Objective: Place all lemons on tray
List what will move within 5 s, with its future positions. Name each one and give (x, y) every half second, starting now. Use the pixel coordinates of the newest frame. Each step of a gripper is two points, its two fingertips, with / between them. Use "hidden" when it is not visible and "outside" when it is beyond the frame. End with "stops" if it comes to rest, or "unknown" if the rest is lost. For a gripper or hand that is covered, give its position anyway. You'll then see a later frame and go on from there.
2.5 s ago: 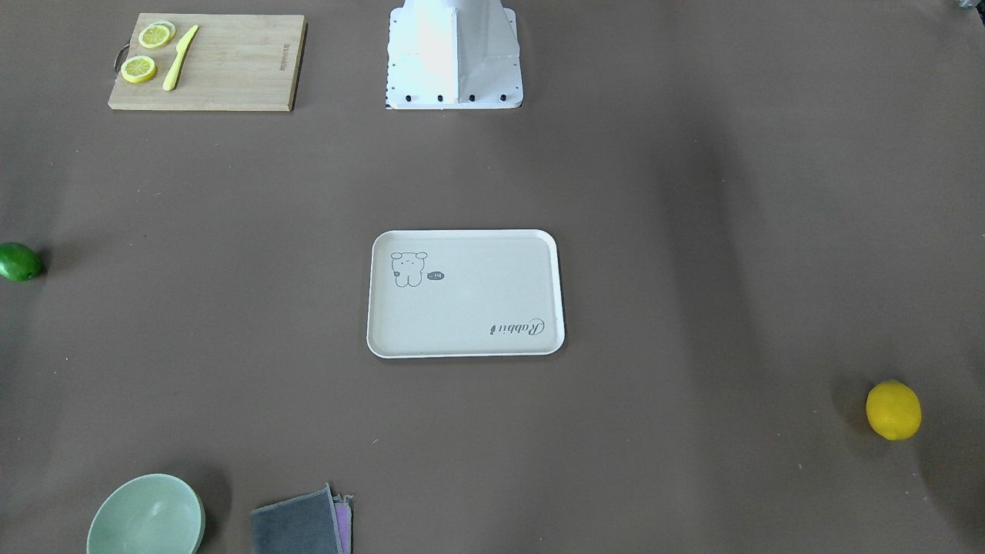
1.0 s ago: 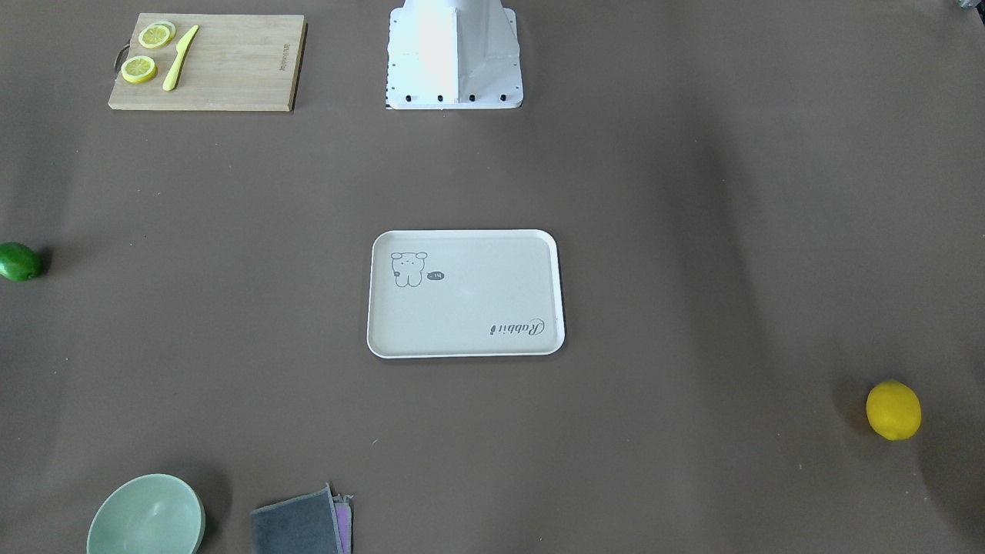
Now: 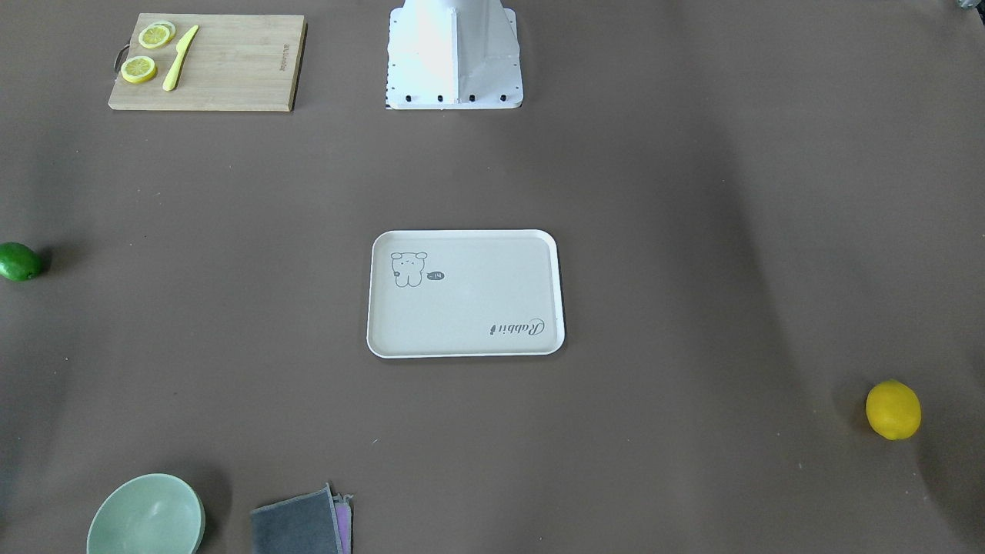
yellow lemon: (893, 411) (893, 411) (893, 411) (893, 411) (893, 411) (893, 411) (892, 412) (891, 412) (878, 411) (841, 407) (749, 382)
robot's left gripper: outside outside/(931, 317) (960, 381)/(897, 353) (956, 407)/(893, 380) (939, 414)/(876, 387) (936, 416)/(873, 390) (932, 417)/(869, 391) (921, 414)/(863, 389) (907, 414)/(862, 397) (868, 407)/(824, 395) (742, 365)/(704, 359)
robot's right gripper: outside outside (14, 255)/outside (16, 256)/outside (18, 259)/outside stops

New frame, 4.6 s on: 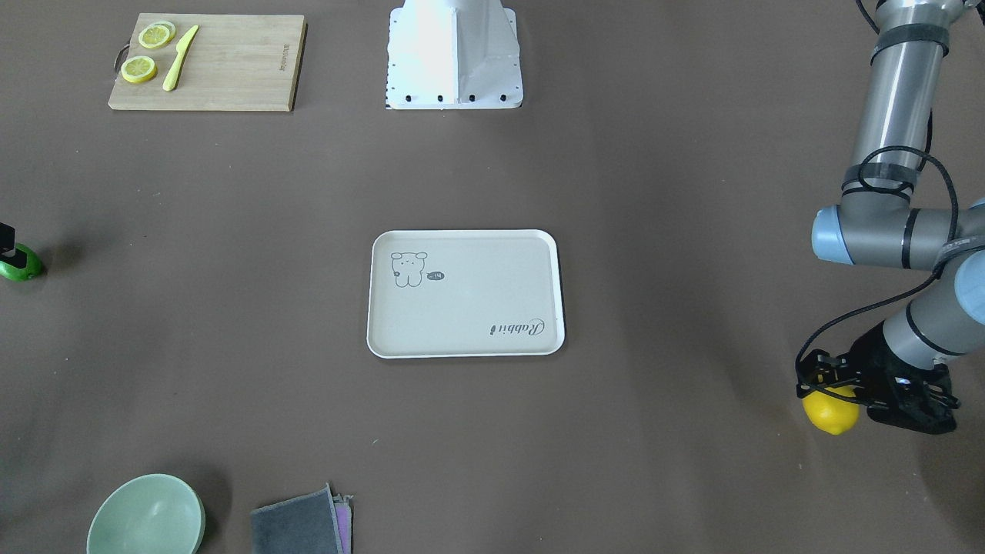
yellow lemon: (831, 406) (719, 373) (607, 340) (518, 316) (500, 319) (522, 323) (522, 323) (519, 322) (516, 319) stops
robot's left gripper: (841, 398)/(799, 388) (703, 352)/(667, 347) (582, 316)/(548, 317) (536, 297)/(500, 300) (546, 296)/(499, 299) (631, 333)/(584, 340) (774, 362)/(721, 362) (917, 366)/(856, 349) (957, 367)/(895, 346) stops
robot's right gripper: (21, 262)/outside (24, 262)/outside (25, 261)/outside (24, 261)/outside (28, 261)/outside (52, 260)/outside (87, 253)/(21, 265) (58, 245)/outside (27, 222)/outside (19, 231)/outside (51, 233)/outside

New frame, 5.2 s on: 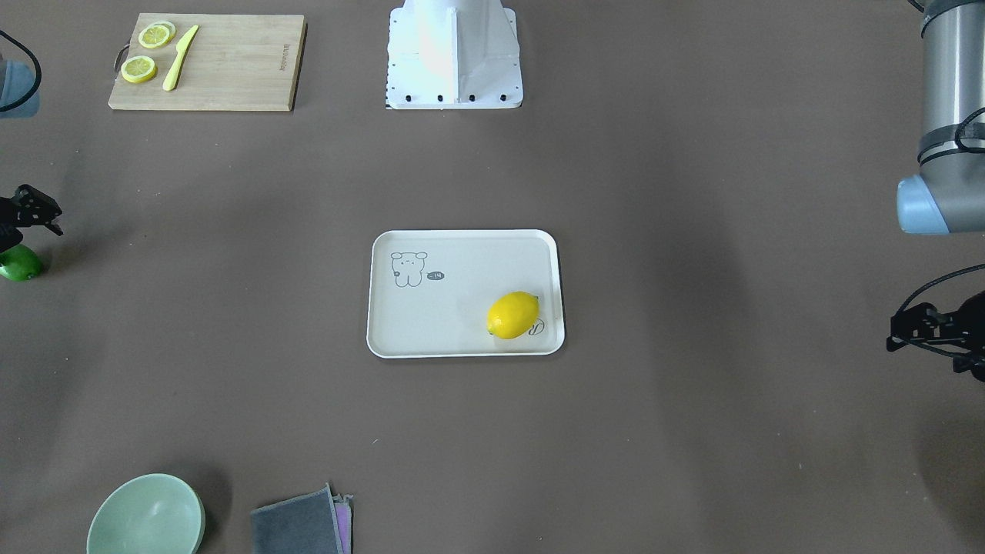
green lime: (17, 262) (17, 262) (17, 262) (17, 262) (17, 262) (65, 270) (117, 280) (287, 269) (340, 279) (394, 288) (389, 286)
robot's right gripper: (56, 232)/outside (40, 236)/outside (25, 241)/outside (22, 243)/outside (37, 244)/outside (49, 259)/(16, 278) (148, 269)/(112, 283) (325, 264)/(290, 270) (399, 279)/(356, 282) (391, 292)/(334, 293) (274, 338)/(212, 338)

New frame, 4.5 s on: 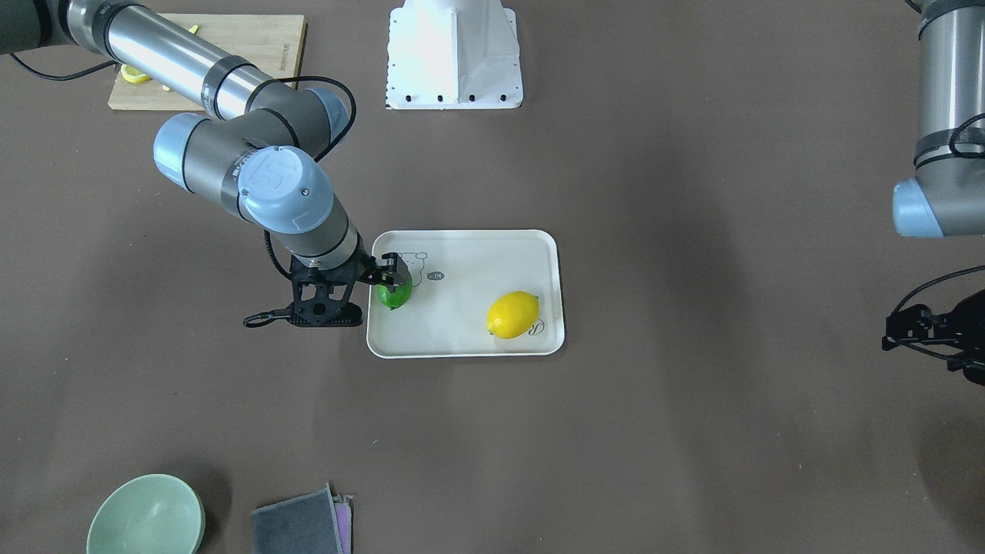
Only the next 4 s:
robot's left gripper: (949, 363)/(888, 343) (967, 362)/(906, 343) outside outside outside outside outside outside outside
robot's right gripper: (391, 292)/(334, 293) (274, 338)/(212, 338) (69, 335)/outside outside outside outside outside stops

